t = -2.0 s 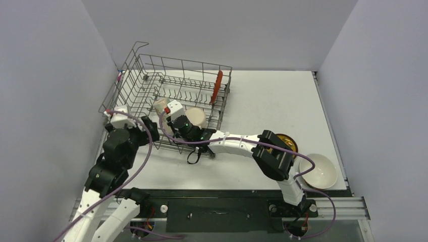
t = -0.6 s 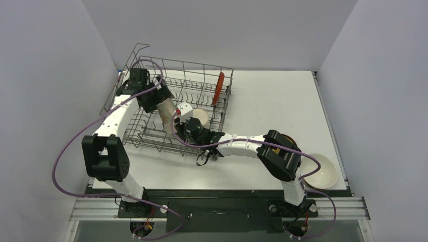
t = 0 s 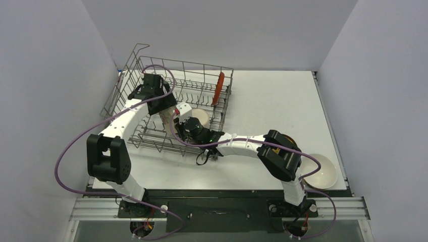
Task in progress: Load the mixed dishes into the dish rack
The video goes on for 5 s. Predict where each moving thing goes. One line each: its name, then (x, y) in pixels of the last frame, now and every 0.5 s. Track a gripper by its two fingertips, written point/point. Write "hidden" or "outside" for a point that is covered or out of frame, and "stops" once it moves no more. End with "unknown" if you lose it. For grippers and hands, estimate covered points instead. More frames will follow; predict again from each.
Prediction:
tall cream patterned mug: (169, 118) (169, 116) (169, 115) (165, 118) (166, 128) stops
robot's left gripper: (160, 111)/(174, 105) (160, 108)/(174, 102) (158, 103)/(174, 100) (154, 102)/(171, 100) (155, 116)/(172, 115) (152, 114)/(172, 109) (146, 102)/(168, 100) (164, 106)/(184, 112) (157, 108)/(179, 113) stops
robot's right gripper: (176, 127)/(179, 125) (171, 133)/(185, 123) (202, 109)/(220, 101) (219, 122)/(235, 115) (224, 119)/(240, 113) (224, 118)/(239, 112) (224, 120)/(239, 115) (262, 120)/(278, 126) (291, 134)/(304, 145) (290, 139)/(303, 149) (287, 140)/(297, 147)

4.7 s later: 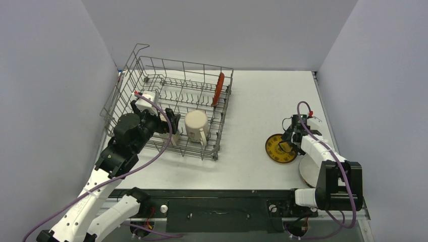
yellow patterned plate: (282, 148) (282, 148) (280, 148) (270, 144) (270, 144) (266, 142) (256, 131) (257, 129) (252, 116) (227, 117) (216, 121)
robot's left gripper: (158, 109)/(180, 114) (158, 109)/(180, 114) (160, 109)/(181, 115) (160, 110)/(182, 116) (160, 110)/(181, 116) (160, 110)/(181, 116) (160, 110)/(182, 116) (162, 111)/(183, 117) (170, 114)/(189, 121) (176, 114)/(194, 122) (182, 116)/(198, 124)
robot's right gripper: (288, 141)/(300, 150) (286, 141)/(296, 148) (270, 139)/(281, 145) (260, 136)/(271, 142) (279, 137)/(290, 146) (273, 142)/(281, 148) (269, 138)/(271, 139) (272, 135)/(273, 136) (267, 120)/(268, 121) (242, 116)/(243, 116) (227, 117)/(229, 117)

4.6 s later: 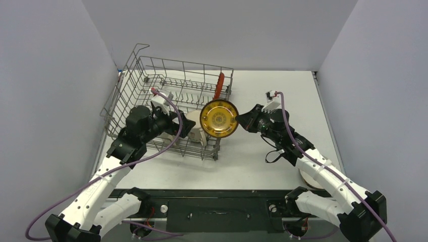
yellow patterned plate: (219, 118) (215, 122) (210, 126) (207, 126) (211, 109) (221, 80) hidden (207, 81) (213, 78) (211, 87) (212, 91)
robot's left gripper: (178, 114)/(195, 122) (186, 117)/(199, 124) (196, 121)/(196, 122) (198, 124)/(200, 126) (162, 112)/(183, 115) (154, 111)/(176, 113) (152, 111)/(175, 113) (148, 112)/(171, 113) stops
robot's right gripper: (236, 117)/(238, 117) (224, 118)/(225, 118) (217, 121)/(221, 120) (209, 127)/(211, 126) (219, 105)/(222, 105) (223, 84)/(226, 85) (212, 81)/(215, 81) (209, 82)/(212, 83) (215, 79)/(218, 79) (212, 87)/(217, 87) (207, 85)/(216, 85)

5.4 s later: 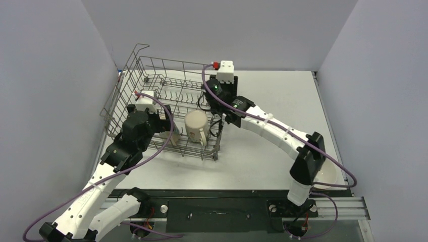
green bowl with white inside: (318, 171) (318, 171) (318, 171) (317, 171) (314, 170) (307, 161) (289, 147) (266, 140) (251, 130) (238, 120) (218, 109)
robot's left gripper: (149, 113)/(172, 114) (151, 113)/(174, 115) (151, 113)/(174, 115) (151, 113)/(174, 115) (151, 113)/(174, 115) (151, 113)/(174, 115) (152, 113)/(175, 115) (153, 113)/(175, 115) (160, 113)/(182, 116) (187, 119)/(203, 128) (191, 112)/(211, 119)
robot's right gripper: (221, 87)/(231, 88) (276, 112)/(288, 117) (300, 127)/(316, 144) (297, 143)/(310, 159) (300, 157)/(303, 161) (293, 153)/(296, 155) (271, 133)/(274, 135) (256, 127)/(258, 128) (247, 117)/(248, 119) (237, 106)/(237, 107) (217, 95)/(216, 97)

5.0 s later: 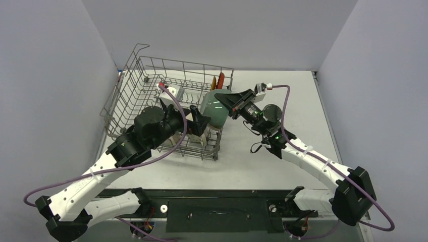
green bowl with white inside: (217, 108) (203, 107) (198, 107) (192, 107) (184, 105) (179, 103) hidden hidden hidden hidden hidden
robot's left gripper: (190, 111)/(211, 118) (190, 110)/(212, 118) (184, 110)/(207, 121) (179, 110)/(202, 122) (178, 112)/(194, 121) (170, 106)/(188, 115) (165, 105)/(183, 112) (163, 102)/(181, 109) (159, 100)/(178, 106) (155, 94)/(174, 100) (142, 90)/(160, 95)
robot's right gripper: (215, 95)/(215, 97) (202, 95)/(202, 97) (195, 93)/(195, 96) (190, 94)/(190, 97) (186, 94)/(185, 97) (179, 89)/(178, 92) (177, 81)/(173, 91) (177, 77)/(172, 91) (177, 78)/(174, 93) (189, 79)/(187, 93) (206, 88)/(206, 101)

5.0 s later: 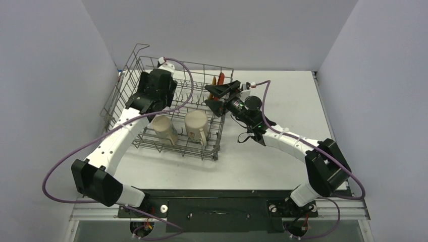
green bowl with white inside: hidden (145, 107) (145, 110) (144, 112) (144, 113) (145, 111) (153, 92) (187, 83) (188, 86) (180, 88) (167, 88)
robot's left gripper: (143, 91)/(162, 96) (142, 87)/(143, 87) (134, 95)/(154, 96) (139, 96)/(160, 100) (147, 110)/(154, 111) (153, 109)/(155, 109) (166, 83)/(168, 83) (187, 72)/(186, 71) (184, 76)/(183, 75) (172, 75)/(172, 74) (160, 69)/(159, 68)
robot's right gripper: (205, 88)/(205, 101) (218, 98)/(223, 109) (218, 107)/(227, 115) (220, 118)/(230, 123) (223, 122)/(234, 127) (224, 122)/(235, 127) (221, 123)/(234, 127) (208, 115)/(220, 115) (213, 96)/(215, 100) (215, 102)/(220, 105) (223, 106)/(231, 109)

